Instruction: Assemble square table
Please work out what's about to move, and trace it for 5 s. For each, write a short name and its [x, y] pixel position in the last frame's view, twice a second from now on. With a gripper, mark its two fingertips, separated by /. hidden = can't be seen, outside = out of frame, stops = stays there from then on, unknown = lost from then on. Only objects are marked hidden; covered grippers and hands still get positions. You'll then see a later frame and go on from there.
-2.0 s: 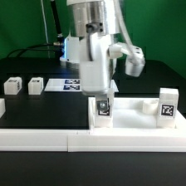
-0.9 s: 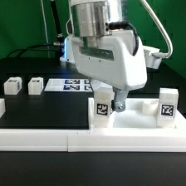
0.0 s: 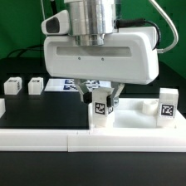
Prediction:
white square tabletop: [133, 120] [132, 117] [131, 115] [132, 114] [133, 114] [131, 118] [131, 120] stops
white table leg with tags: [167, 109] [166, 107] [164, 105] [166, 107] [166, 109] [165, 109] stops
gripper: [88, 103]/[112, 106] [95, 103]/[105, 106] [97, 101]/[95, 107] [103, 100]/[95, 107] [103, 100]/[93, 106] [108, 97]/[89, 111] [119, 80]/[102, 92] [119, 81]/[102, 93] [119, 81]/[102, 93] [115, 78]/[106, 89] [110, 74]/[119, 81]

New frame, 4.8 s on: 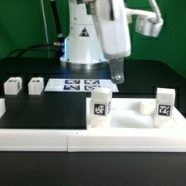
white square tabletop: [131, 120] [131, 120] [131, 120] [131, 120] [131, 120] [131, 120] [132, 120] [133, 120] [131, 119] [122, 115] [110, 111]
white table leg with tags: [101, 109] [101, 109] [101, 109] [101, 109] [101, 109] [102, 109] [102, 109] [103, 109] [102, 109] [103, 107] [108, 105]
white table leg with tags: [164, 109] [164, 109] [164, 109] [164, 109] [164, 109] [165, 109] [166, 109] [166, 108] [165, 108] [159, 102] [148, 95]
gripper: [113, 73]/[118, 81] [102, 77]/[124, 82] [92, 82]/[127, 82] [77, 89]/[113, 86] [74, 111]/[107, 109] [78, 118]/[108, 116] [88, 117]/[94, 117] [88, 117]/[91, 117] [88, 117]/[91, 117] [82, 117]/[84, 117] [75, 118]/[78, 117]

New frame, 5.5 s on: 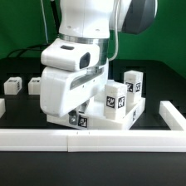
white square tabletop: [98, 108] [83, 107] [68, 106] [76, 104] [67, 107] [70, 114] [74, 116] [92, 117] [110, 117] [114, 117] [113, 117]
white table leg with tags: [115, 102] [112, 95] [108, 87] [115, 86] [105, 87] [98, 91] [102, 92] [117, 93] [133, 93] [137, 93] [136, 93]
white table leg with tags: [133, 89] [102, 84] [72, 80] hidden [57, 78] [46, 88] [50, 90] [65, 91] [81, 90] [85, 90] [84, 91]
gripper: [75, 122]/[77, 121] [85, 125]/[84, 124] [81, 125]/[80, 124] [103, 125]/[100, 124] [99, 124]/[96, 123] [110, 124]/[107, 123] [110, 124]/[107, 123] [129, 124]/[125, 124] [150, 124]/[146, 124] [151, 124]/[148, 123] [152, 124]/[149, 124]

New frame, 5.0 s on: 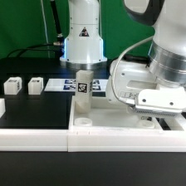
white square tabletop: [113, 117] [119, 117] [122, 117] [120, 119] stops
white table leg with tags: [136, 93] [141, 94] [143, 94] [142, 94] stops
white table leg with tags: [84, 91] [88, 91] [91, 91] [90, 93] stops
gripper: [152, 124]/[149, 124] [161, 125]/[157, 124] [161, 124]/[157, 124] [159, 124]/[134, 119] [160, 124]/[128, 119] [161, 110]/[128, 102] [126, 66]/[93, 53] [106, 70]/[77, 53] [78, 58]/[62, 40] [49, 55]/[49, 38] [45, 55]/[53, 41]

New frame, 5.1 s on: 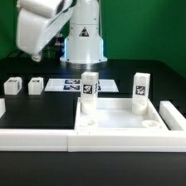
white table leg with tags: [36, 86] [36, 86] [36, 86] [36, 86] [36, 86] [36, 86] [36, 86] [40, 86] [43, 85] [43, 74] [43, 63]
gripper: [39, 58]/[50, 44] [23, 67]/[46, 59] [25, 68]/[52, 64] [21, 71]/[47, 68] [28, 75]/[53, 71] [23, 77]/[48, 75] [24, 82]/[49, 79] [28, 87]/[52, 84] [34, 87]/[49, 85] [38, 87]/[48, 85] [35, 61]/[46, 59]

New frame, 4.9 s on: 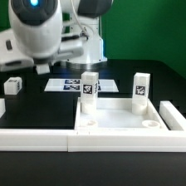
white table leg with tags: [43, 65] [46, 54] [50, 43] [62, 33] [102, 31] [124, 42] [133, 67] [117, 75] [140, 79] [155, 83] [157, 85]
gripper: [36, 70]/[47, 67] [39, 57]/[51, 54] [42, 37]/[55, 35] [45, 31]/[59, 30] [116, 23]/[133, 23] [111, 23]/[129, 24] [124, 53]/[141, 53] [107, 64]/[123, 64] [132, 85]/[147, 83] [147, 72]/[161, 70] [148, 76]/[162, 74]

